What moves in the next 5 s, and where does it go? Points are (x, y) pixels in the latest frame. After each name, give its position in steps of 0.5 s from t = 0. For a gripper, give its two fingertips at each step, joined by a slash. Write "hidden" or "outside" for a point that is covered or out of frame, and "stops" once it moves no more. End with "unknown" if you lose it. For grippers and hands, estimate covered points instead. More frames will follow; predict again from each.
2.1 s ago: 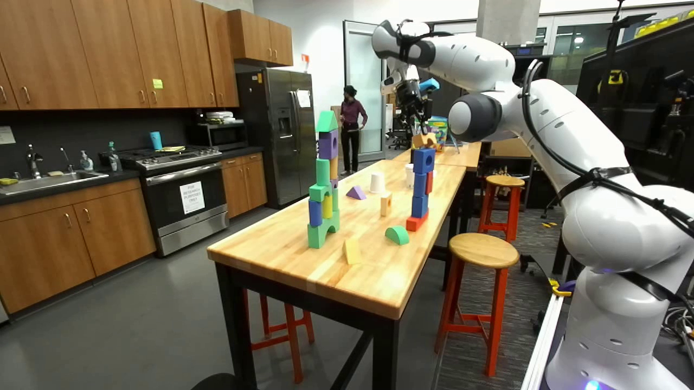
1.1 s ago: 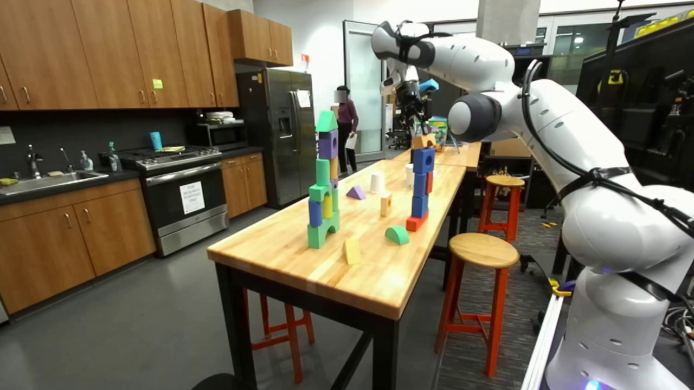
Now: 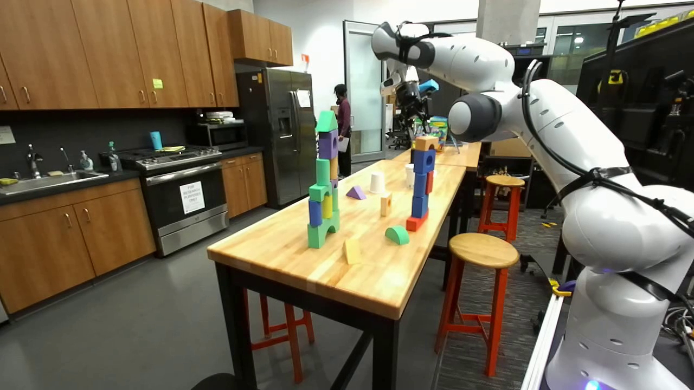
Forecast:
gripper: (413, 141)/(427, 134) (411, 142)/(429, 133) (408, 136)/(429, 127) (419, 110)/(441, 101) (435, 89)/(453, 80) (431, 91)/(450, 82) (424, 92)/(439, 81) (408, 92)/(411, 77) (400, 86)/(399, 73) (399, 81)/(392, 70) (411, 78)/(402, 76)

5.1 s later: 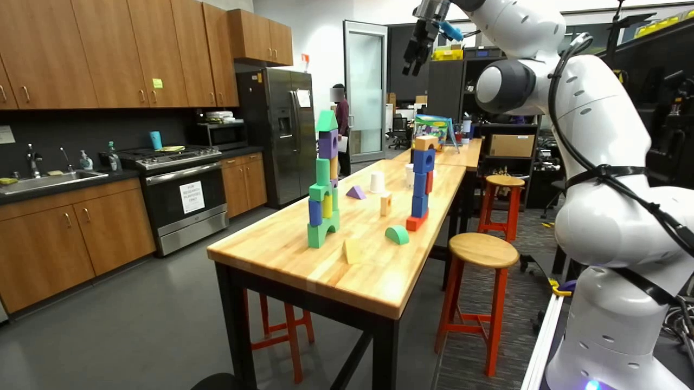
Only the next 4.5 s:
gripper: (413, 77)/(404, 76) (419, 76)/(413, 75) (421, 79)/(412, 78) (425, 83)/(420, 81) (426, 83)/(422, 82) (426, 86)/(423, 87) (427, 92)/(428, 95) (428, 89)/(432, 90) (422, 73)/(427, 72) (411, 70)/(411, 67)

